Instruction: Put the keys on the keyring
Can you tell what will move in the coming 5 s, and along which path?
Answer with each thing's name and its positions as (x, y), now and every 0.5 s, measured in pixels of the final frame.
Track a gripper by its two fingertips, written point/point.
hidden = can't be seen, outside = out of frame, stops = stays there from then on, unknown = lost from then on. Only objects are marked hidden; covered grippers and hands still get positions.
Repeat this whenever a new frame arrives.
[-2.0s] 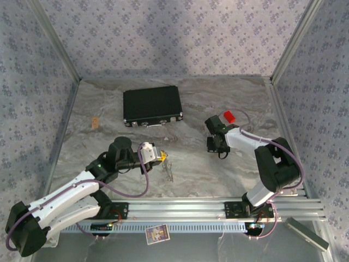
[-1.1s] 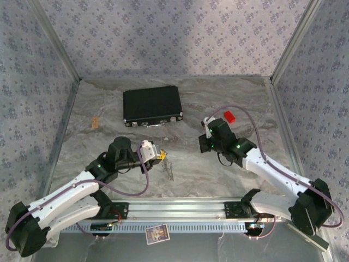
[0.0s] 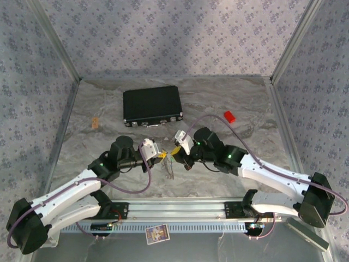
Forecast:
robot's right gripper: (172, 154)/(172, 154) (169, 154)/(169, 154) (169, 152)/(169, 152) (170, 150)/(170, 150) (170, 150)/(170, 150) (170, 150)/(170, 149) (171, 148)/(171, 148) (171, 147)/(171, 147) (177, 143)/(181, 137) (175, 159)/(177, 151) (171, 155)/(174, 147)

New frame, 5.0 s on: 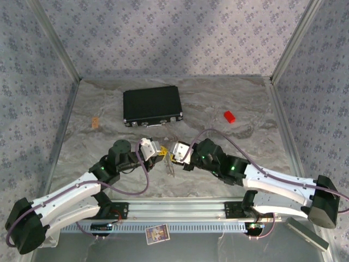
green-capped key: (171, 156) (170, 156) (170, 156) (171, 156) (173, 157) (174, 161) (175, 163) stops
blue-capped key: (172, 164) (172, 165) (172, 166) (173, 165) (175, 165) (175, 169) (175, 172) (176, 172) (176, 170) (174, 171) (174, 173)
robot's left gripper: (167, 151)/(167, 151) (167, 151)/(167, 151) (167, 151)/(167, 151) (168, 150)/(168, 150) (170, 153)/(170, 153) (171, 156)/(171, 156) (171, 157)/(171, 157) (172, 158)/(172, 158) (171, 158)/(171, 158) (169, 158)/(170, 163) (169, 160)/(170, 161)
robot's right gripper: (171, 155)/(174, 147) (171, 152)/(172, 150) (171, 153)/(171, 152) (169, 160)/(171, 152) (183, 156)/(186, 149) (180, 161)/(181, 155) (175, 158)/(176, 154) (173, 158)/(174, 155) (173, 158)/(173, 158) (172, 158)/(172, 158) (170, 161)/(170, 161)

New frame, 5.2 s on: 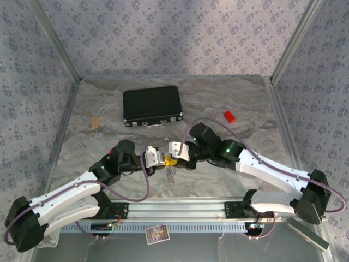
robot's right gripper: (170, 163)/(170, 158) (176, 164)/(177, 158) (176, 159)/(176, 159) (173, 162)/(174, 161) (179, 159)/(180, 155) (176, 160)/(177, 156) (174, 161)/(175, 158) (175, 160)/(175, 160) (173, 159)/(173, 159) (172, 161)/(172, 161) (176, 161)/(176, 156)

